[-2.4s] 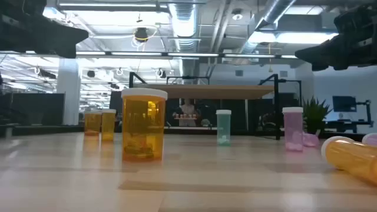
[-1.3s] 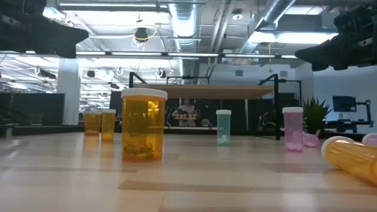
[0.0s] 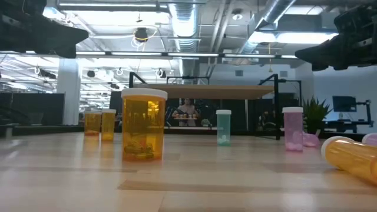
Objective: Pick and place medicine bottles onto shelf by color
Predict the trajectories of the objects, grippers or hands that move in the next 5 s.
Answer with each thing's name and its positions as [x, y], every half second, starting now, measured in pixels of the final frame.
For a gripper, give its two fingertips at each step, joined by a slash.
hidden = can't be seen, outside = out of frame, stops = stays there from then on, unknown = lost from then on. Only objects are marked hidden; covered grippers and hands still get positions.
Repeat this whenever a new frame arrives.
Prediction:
robot's left gripper: [87, 37]/[87, 37] [87, 37]/[87, 37] [87, 37]/[87, 37] [87, 37]/[87, 37] [87, 37]/[87, 37] [87, 37]/[87, 37] [87, 37]/[87, 37] [87, 33]/[87, 33] outside outside [107, 46]/[98, 41]

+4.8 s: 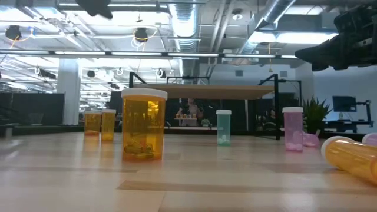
robot's left gripper: [111, 22]/[108, 19] [96, 73]/[77, 66] [115, 87]/[103, 84] [116, 102]/[103, 100] [115, 110]/[102, 109] [119, 109]/[107, 108] [118, 111]/[108, 110] [115, 116]/[103, 116] [116, 115]/[106, 115] [114, 115]/[108, 115] [108, 115]/[103, 115]

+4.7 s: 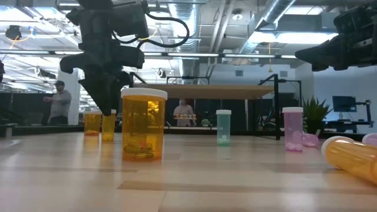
small amber pill bottle: [108, 125] [105, 118] [128, 78] [146, 52] [142, 63] [136, 82] [132, 104] [128, 126] [126, 134] stops
robot's left gripper: [113, 115]/[108, 115] [111, 108]/[106, 107] [128, 70]/[123, 69] [150, 43]/[147, 42] [146, 53]/[145, 52] [146, 54]/[145, 53] [136, 52]/[133, 47] [125, 87]/[130, 85] [115, 116]/[123, 113] [118, 140]/[126, 139] [117, 139]/[120, 139]

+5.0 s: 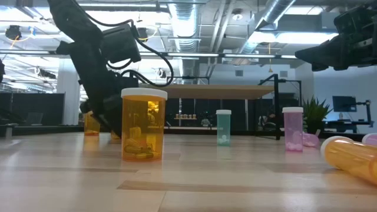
small amber pill bottle: [125, 134] [138, 101] [152, 57] [158, 25] [166, 12] [169, 8] [170, 9] [169, 12] [167, 17] [165, 23] [163, 29]
robot's left gripper: [117, 139]/[120, 139] [122, 129]/[124, 129] [150, 60]/[149, 55] [159, 30]/[157, 23] [166, 13]/[164, 6] [170, 20]/[168, 13] [169, 21]/[168, 13] [168, 25]/[166, 18] [166, 29]/[165, 22] [163, 38]/[161, 32] [160, 43]/[158, 37]
robot's right gripper: [296, 57]/[295, 58] [296, 57]/[295, 58] [296, 57]/[295, 57] [301, 13]/[300, 15] [294, 14]/[292, 16] outside outside [188, 2]/[188, 4] outside/[188, 0] outside/[191, 8] [182, 3]/[182, 18]

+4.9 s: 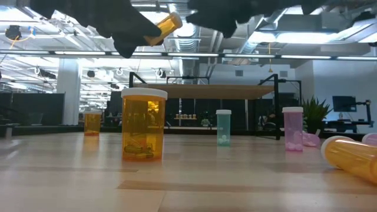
small amber pill bottle: [163, 29] [162, 31] [162, 34] [161, 35] [161, 35] [162, 37] [166, 45] [177, 51] [202, 57] [222, 65] [232, 65]
robot's left gripper: [161, 42]/[159, 36] [159, 46]/[157, 40] [159, 46]/[157, 40] [158, 46]/[156, 40] [158, 47]/[156, 41] [159, 48]/[156, 39] [148, 41]/[146, 30] [136, 31]/[133, 21] [131, 36]/[127, 26] stops
robot's right gripper: [189, 5]/[188, 20] [174, 8]/[175, 22] [172, 19]/[174, 33] [171, 20]/[173, 30] [172, 21]/[173, 29] [172, 23]/[173, 30] [175, 30]/[176, 37] [183, 43]/[185, 47] [203, 45]/[206, 48] [222, 61]/[226, 63] [231, 47]/[234, 51]

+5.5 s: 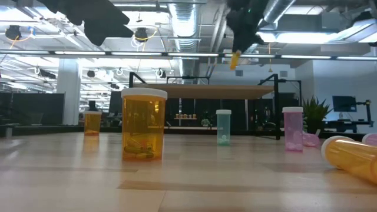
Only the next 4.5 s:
small amber pill bottle: [236, 59] [237, 75] [237, 79] [236, 79] [235, 79] [235, 79] [234, 80] stops
robot's right gripper: [233, 54]/[237, 57] [234, 69]/[239, 71] [235, 73]/[240, 75] [232, 73]/[237, 75] [233, 73]/[238, 75] [232, 73]/[237, 74] [233, 79]/[238, 80] [234, 80]/[239, 81] [230, 79]/[238, 82] [233, 69]/[241, 72]

